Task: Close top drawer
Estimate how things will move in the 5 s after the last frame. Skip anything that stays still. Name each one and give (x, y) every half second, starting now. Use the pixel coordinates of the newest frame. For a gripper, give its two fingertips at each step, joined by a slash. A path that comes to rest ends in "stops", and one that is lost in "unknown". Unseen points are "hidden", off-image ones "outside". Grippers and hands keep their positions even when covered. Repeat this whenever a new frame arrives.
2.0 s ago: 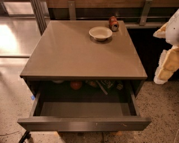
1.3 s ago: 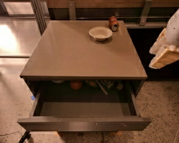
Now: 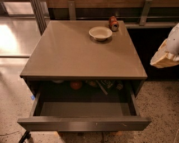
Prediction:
robot gripper: (151, 61)/(151, 64) (149, 81)/(149, 84) (148, 100)/(149, 103) (150, 107)/(150, 110) (152, 120)/(152, 123) (153, 133)/(154, 137) (152, 139)/(152, 142) (146, 141)/(146, 142) (140, 142)/(140, 142) (131, 142)/(132, 142) (122, 142)/(123, 142)

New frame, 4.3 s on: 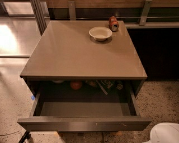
robot gripper: (136, 142)/(136, 142) (124, 142)/(125, 142) (116, 142)/(117, 142) (110, 138)/(111, 140) (104, 134)/(104, 137) (100, 130)/(100, 134) (100, 129)/(99, 132) (99, 128)/(99, 132) (99, 127)/(99, 131) (99, 126)/(98, 130) (98, 124)/(98, 128)

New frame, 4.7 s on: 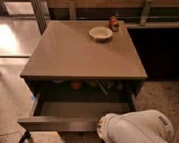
grey drawer: (84, 106) (85, 103) (85, 101) (85, 97) (85, 95) (85, 91) (85, 87) stops
robot gripper: (98, 126)/(98, 130) (98, 123)/(98, 126) (98, 119)/(97, 123) (97, 115)/(97, 119) (96, 112)/(96, 116) (96, 106)/(96, 109) (95, 100)/(95, 103) (95, 99)/(95, 102) (97, 99)/(97, 103) (104, 102)/(104, 105) (118, 108)/(118, 111)

